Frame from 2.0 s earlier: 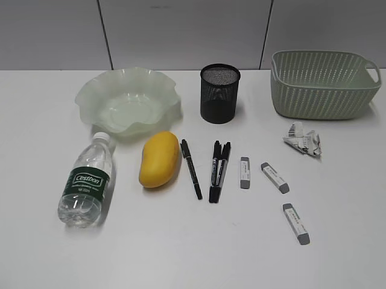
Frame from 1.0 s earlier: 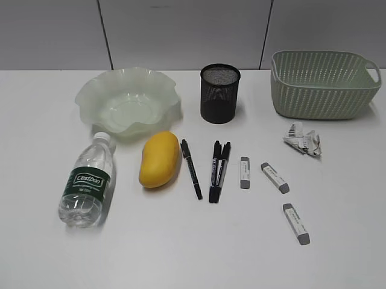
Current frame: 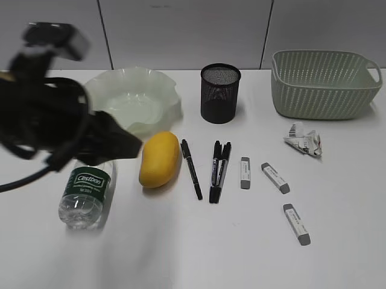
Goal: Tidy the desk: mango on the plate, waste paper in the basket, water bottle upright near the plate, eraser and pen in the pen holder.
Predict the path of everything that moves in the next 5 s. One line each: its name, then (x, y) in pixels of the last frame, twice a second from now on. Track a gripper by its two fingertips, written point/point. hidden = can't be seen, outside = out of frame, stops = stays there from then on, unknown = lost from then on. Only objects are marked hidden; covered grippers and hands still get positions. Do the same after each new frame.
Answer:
yellow mango: (159, 159) (157, 160) (155, 162) (162, 123) (148, 85) (147, 96) (149, 104) stops
crumpled waste paper: (303, 140) (303, 140) (303, 140) (303, 140) (303, 140) (303, 140) (303, 140) (303, 140) (303, 140) (304, 136) (305, 115)
robot's left gripper: (127, 141)/(145, 149) (152, 139)/(179, 151) (143, 151)/(173, 165) (150, 138)/(178, 149) (124, 61)/(151, 68) (130, 79)/(158, 86) (103, 59)/(131, 65) outside outside stops
robot's right gripper: outside outside outside outside outside outside outside outside outside outside (326, 137)/(350, 136)

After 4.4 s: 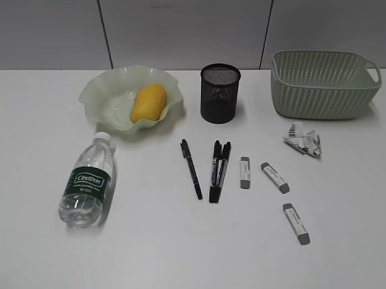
crumpled waste paper: (303, 140) (305, 119) (307, 99) (316, 50) (310, 93) (309, 97) stops
water bottle with green label: (87, 181) (87, 181) (87, 181) (87, 181) (87, 181) (87, 181) (87, 181) (87, 181) (87, 181) (82, 182) (88, 164)
robot's left gripper: outside outside outside outside outside outside outside outside (60, 138)/(95, 145) (80, 162)/(109, 166) (71, 125)/(96, 127)
robot's right gripper: outside/(321, 56) (335, 135)/(360, 134) (312, 140)/(319, 140) (334, 53)/(335, 52) (318, 57)/(345, 54) outside outside stops

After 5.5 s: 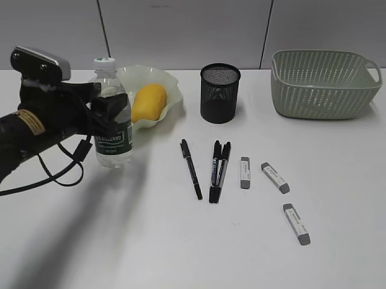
water bottle with green label: (112, 114) (113, 127) (107, 137) (108, 140) stops
robot's left gripper: (103, 91)/(124, 99) (104, 105)/(125, 113) (98, 114)/(123, 126) (84, 75)/(115, 89) outside/(19, 97) outside stops
robot's right gripper: outside outside outside outside outside outside outside outside (231, 141)/(250, 137) (218, 150)/(231, 150) (221, 160)/(233, 160)

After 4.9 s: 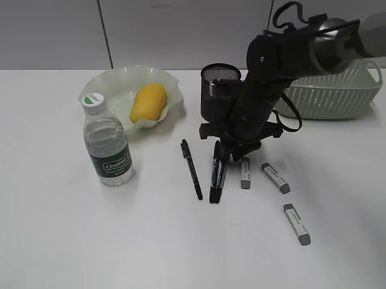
black marker pen: (222, 172) (229, 176) (228, 175) (227, 72) (224, 42) (217, 81) (215, 86) (214, 90) stops
robot's left gripper: outside outside outside outside outside outside outside outside outside (166, 84)/(188, 94) (175, 147)/(198, 150)
robot's right gripper: (222, 158)/(233, 158) (219, 158)/(229, 158) (221, 158)/(226, 158) (226, 74)/(232, 73) (213, 11)/(218, 9) (212, 52)/(233, 47) (282, 55)/(307, 48) outside outside stops

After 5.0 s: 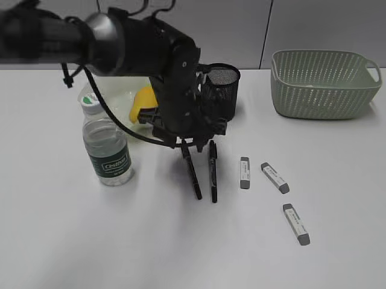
black marker pen: (191, 169) (193, 166) (226, 74) (240, 32) (230, 54) (220, 75) (216, 83) stops
black marker pen: (214, 171) (214, 171) (214, 171) (214, 171) (214, 171) (214, 171) (214, 171) (214, 171) (214, 171) (223, 171) (221, 53)
robot's left gripper: (177, 143)/(200, 147) (182, 153)/(197, 154) (203, 96)/(208, 96) (240, 8)/(245, 9) (227, 32)/(243, 36) outside/(160, 1) outside outside stops
robot's right gripper: outside outside outside outside outside outside outside (269, 113)/(284, 108) (204, 138)/(225, 135) (208, 156)/(223, 154) (203, 17)/(211, 15)

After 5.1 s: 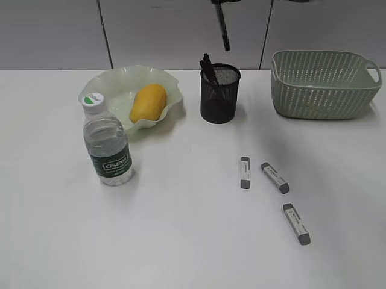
black marker pen: (220, 18) (229, 52) (222, 46) (219, 60) (218, 79) (217, 86) (217, 86) hidden hidden hidden hidden
robot's left gripper: outside outside outside outside outside outside outside (206, 100)/(230, 110) (227, 155)/(250, 161) (229, 163)/(245, 168) (252, 78)/(256, 80)
robot's right gripper: outside (221, 31)/(228, 30) (226, 2)/(233, 0) (204, 41)/(218, 38) outside outside outside stops

